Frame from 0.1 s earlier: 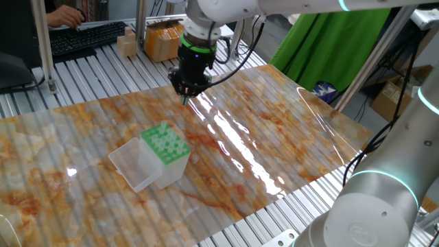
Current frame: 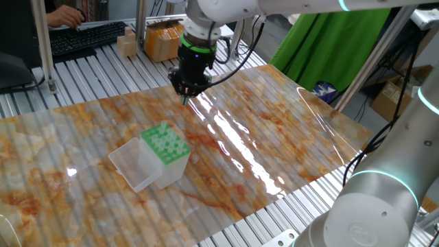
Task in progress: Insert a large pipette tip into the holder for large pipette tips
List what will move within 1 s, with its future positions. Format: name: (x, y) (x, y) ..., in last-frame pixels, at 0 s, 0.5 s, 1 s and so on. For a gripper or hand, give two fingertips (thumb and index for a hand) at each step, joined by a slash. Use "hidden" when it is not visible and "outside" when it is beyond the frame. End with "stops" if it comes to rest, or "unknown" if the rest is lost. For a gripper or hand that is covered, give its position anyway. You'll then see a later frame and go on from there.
human hand: (75, 27)/(84, 20) (90, 21)/(100, 17) (106, 28)/(112, 26)
gripper: (183, 103)/(183, 103) (189, 103)/(189, 103) (194, 105)/(194, 105)

